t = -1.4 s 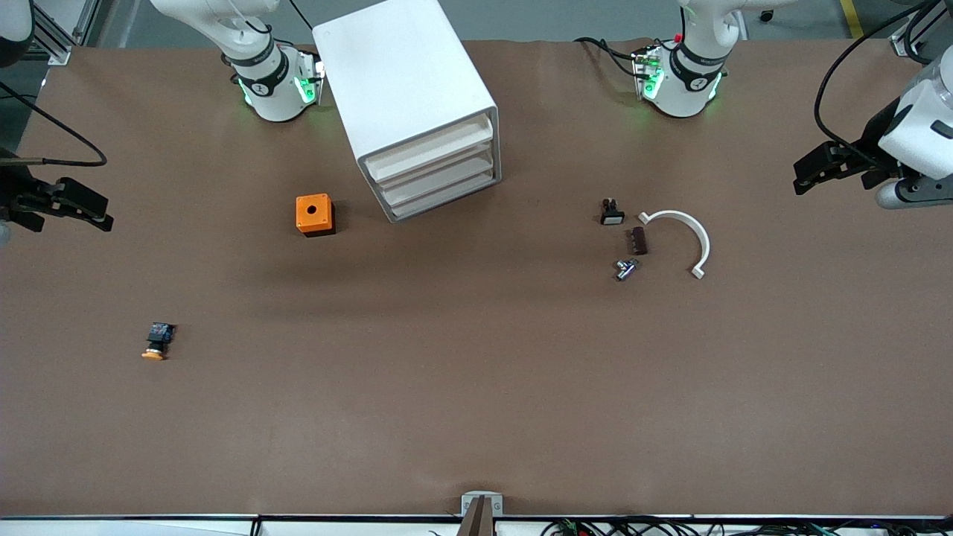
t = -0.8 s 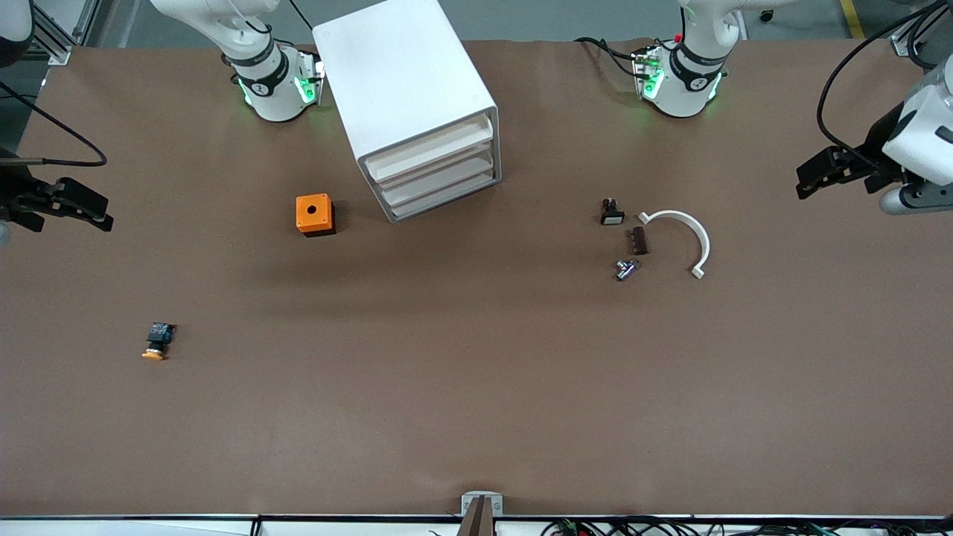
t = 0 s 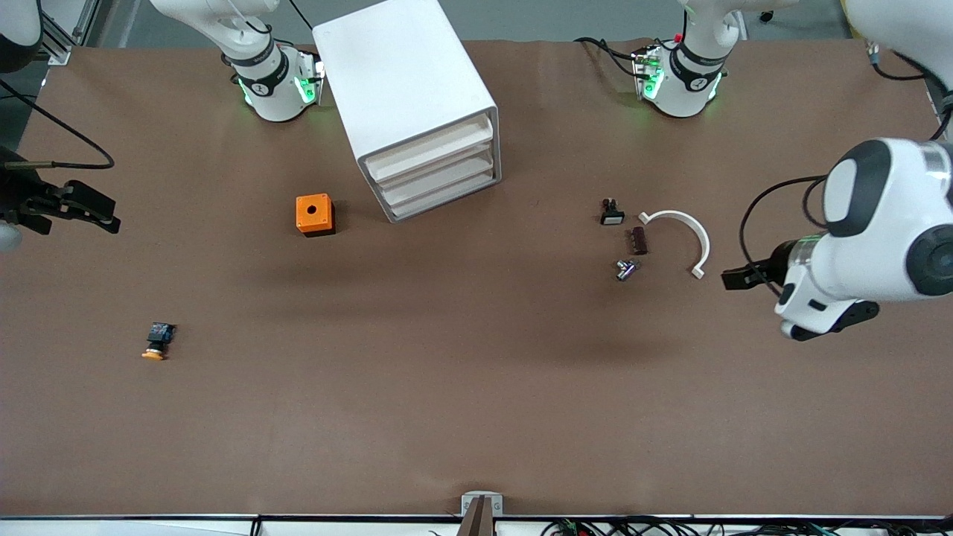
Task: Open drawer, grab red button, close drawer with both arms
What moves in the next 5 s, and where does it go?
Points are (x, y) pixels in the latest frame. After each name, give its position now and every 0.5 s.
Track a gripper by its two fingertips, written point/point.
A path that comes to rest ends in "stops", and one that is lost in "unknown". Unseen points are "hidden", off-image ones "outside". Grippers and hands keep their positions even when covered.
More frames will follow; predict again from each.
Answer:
white drawer: (417, 116) (417, 116) (417, 116) (417, 116) (417, 116) (417, 116) (417, 116) (428, 142) (445, 176) (449, 193) (448, 197)
red button with black body: hidden hidden hidden hidden hidden hidden hidden (441, 170) (454, 193) (456, 211) (454, 214)
robot's left gripper: (728, 276)/(775, 259) (645, 283)/(676, 250) (560, 259)/(574, 218) (504, 222)/(501, 191) (473, 198)/(470, 179) (452, 173)/(449, 156) (446, 158)/(445, 151) (456, 174)/(455, 169) (478, 213)/(478, 209) (505, 247)/(503, 229) (538, 282)/(536, 246)
robot's right gripper: (52, 229)/(116, 227) (68, 231)/(130, 231) (76, 234)/(137, 235) (77, 235)/(138, 236) (79, 237)/(139, 241) (110, 247)/(166, 258) (140, 255)/(194, 271) (152, 257)/(205, 272) (188, 258)/(242, 272) (313, 215)/(359, 239) (400, 210)/(433, 243)

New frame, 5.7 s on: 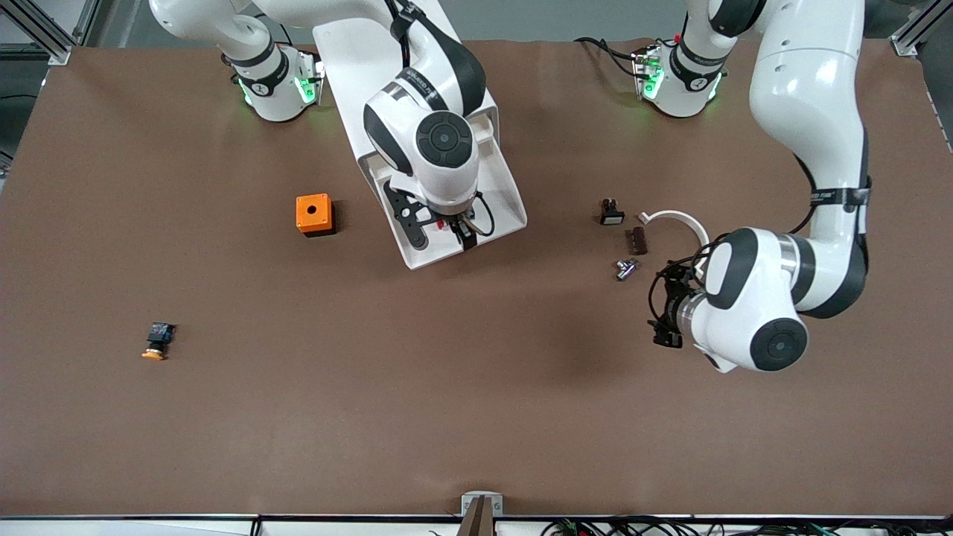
white drawer: (448, 197) (448, 197) (448, 197) (448, 197) (448, 197) (448, 197) (447, 193) (442, 182) (433, 160) (424, 136) (415, 113)
red button with black body: (454, 214) (454, 214) (454, 214) (454, 214) (426, 223) (336, 252) (222, 293) (159, 332) (163, 342) (180, 346) (197, 350)
robot's left gripper: (653, 320)/(660, 276) (705, 328)/(728, 287) (703, 323)/(742, 294) (660, 312)/(702, 289) (600, 303)/(642, 286) (537, 285)/(579, 275) (498, 260)/(539, 252) (470, 239)/(511, 231) (450, 215)/(489, 205) (439, 191)/(477, 182) (433, 182)/(471, 172)
robot's right gripper: (442, 200)/(462, 238) (450, 189)/(470, 226) (451, 191)/(469, 225) (460, 200)/(468, 216) (452, 203)/(461, 220) (345, 221)/(363, 237) (205, 276)/(228, 281) (145, 316)/(168, 316) (157, 334)/(177, 332) (182, 332)/(201, 332) (188, 340)/(207, 339)

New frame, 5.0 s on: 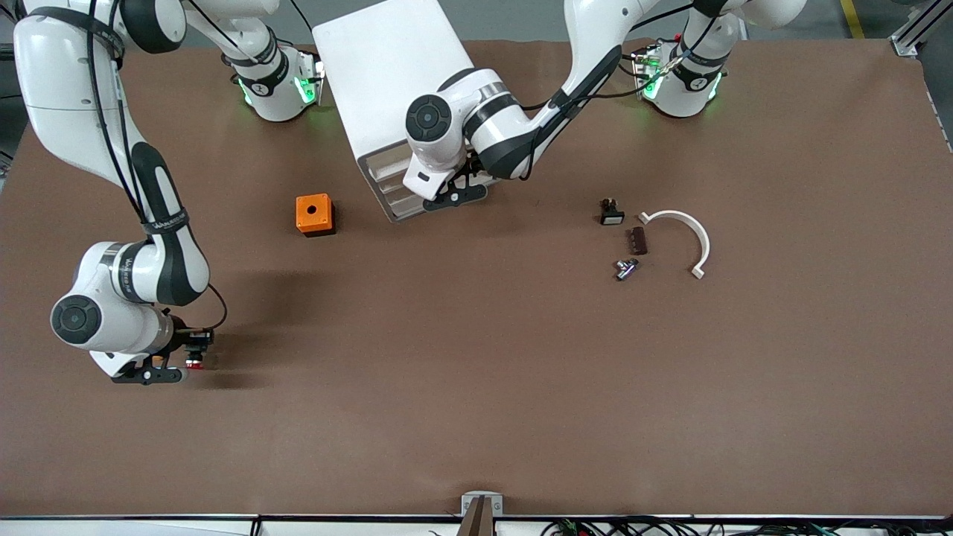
robot's left gripper: (433, 182)/(471, 172) (431, 177)/(469, 169) (433, 184)/(472, 175) (476, 242)/(516, 225) (600, 308)/(639, 283) (722, 311)/(767, 292) (809, 267)/(865, 257) (805, 227)/(870, 225) (794, 197)/(859, 195) (799, 191)/(864, 189) (796, 188)/(862, 186)
robot's right gripper: (188, 339)/(207, 339) (190, 341)/(208, 341) (191, 341)/(209, 341) (185, 340)/(215, 340) (169, 341)/(211, 341) (125, 328)/(174, 327) (94, 295)/(150, 294) (63, 268)/(123, 267) (39, 244)/(102, 244) (50, 245)/(111, 243) (48, 245)/(109, 243)

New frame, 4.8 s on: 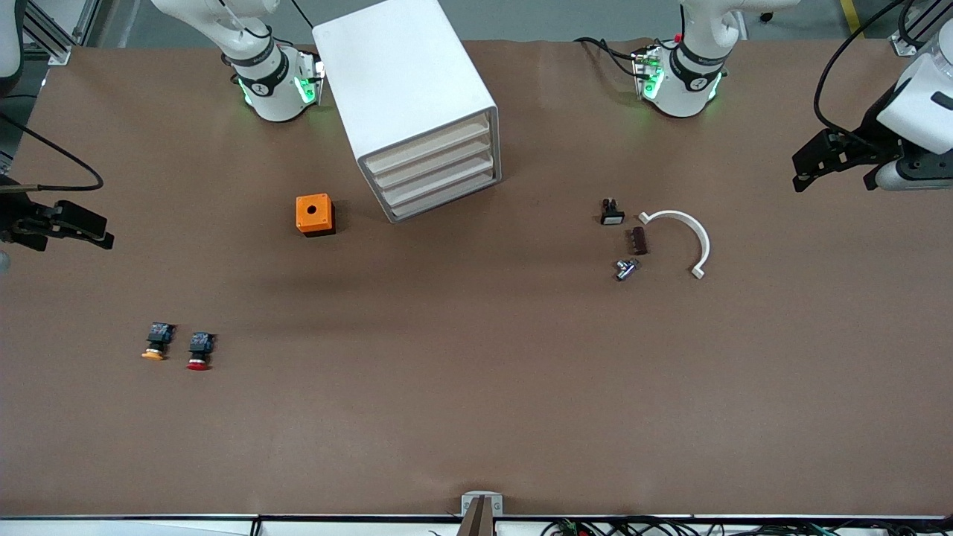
robot's left gripper: (798, 187)/(863, 185) (792, 187)/(857, 185) (795, 184)/(860, 183) (794, 185)/(859, 184) (797, 185)/(862, 184) (797, 185)/(862, 184) (797, 185)/(862, 184) (799, 183)/(864, 181) (800, 182)/(864, 180) (794, 180)/(859, 179) (813, 176)/(878, 175)

